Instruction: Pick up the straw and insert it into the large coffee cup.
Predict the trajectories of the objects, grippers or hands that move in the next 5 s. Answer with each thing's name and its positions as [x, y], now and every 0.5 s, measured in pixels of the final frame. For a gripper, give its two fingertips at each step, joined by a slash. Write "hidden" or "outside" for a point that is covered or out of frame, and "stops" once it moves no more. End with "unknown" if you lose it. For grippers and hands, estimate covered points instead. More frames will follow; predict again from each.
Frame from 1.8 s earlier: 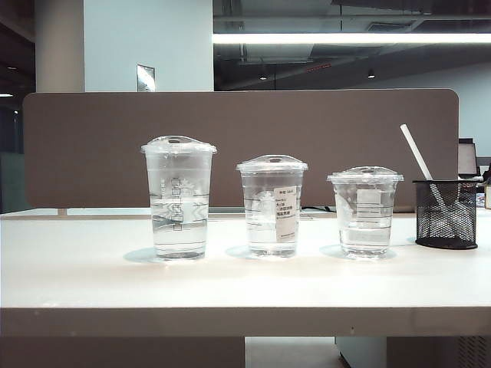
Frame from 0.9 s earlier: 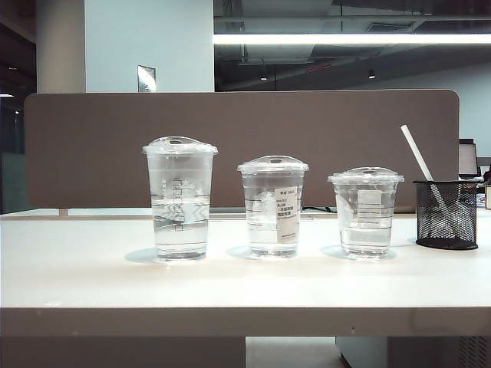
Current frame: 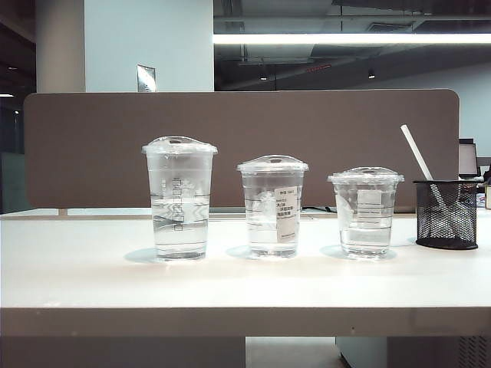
white straw: [433, 184] [433, 184] [433, 184] [433, 184] [433, 184] [433, 184] [433, 184] [433, 184] [430, 180] [421, 146] [381, 63]
black mesh pen holder: [447, 215] [447, 215] [447, 215] [447, 215] [447, 215] [447, 215] [447, 215] [447, 215] [447, 215] [443, 214] [437, 213]
robot's right gripper: outside outside outside outside outside [460, 107]/[467, 106] [427, 137]/[441, 134] [411, 163]/[434, 153] [401, 156]/[424, 147] [400, 135]/[401, 134] outside

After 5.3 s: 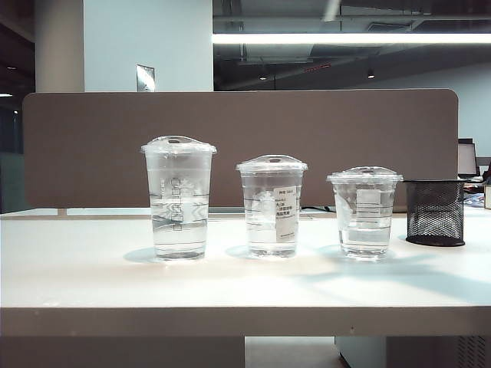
white straw: [333, 4] [233, 17] [201, 23] [186, 42] [182, 62] [178, 87] [172, 130] [177, 170] stops
robot's right gripper: outside outside outside outside outside [163, 8]/[165, 9] [155, 62]/[157, 63] [142, 82]/[175, 88] outside outside [414, 45]/[415, 45]

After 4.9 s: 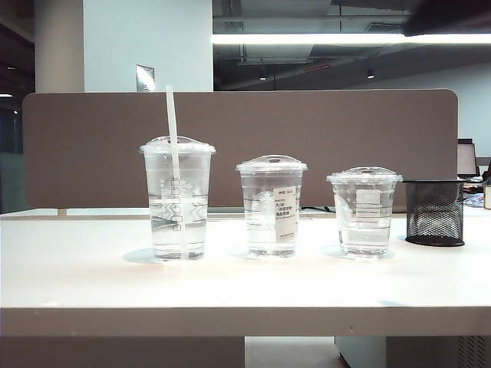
robot's right gripper: [392, 25]/[393, 25] [456, 77]/[457, 77] [458, 121]/[460, 121] [468, 168]/[469, 168] [487, 216]/[488, 215] [487, 216]/[488, 216] [487, 216]/[488, 216] [487, 216]/[488, 216] [487, 216]/[488, 216] [487, 215]/[489, 215] outside

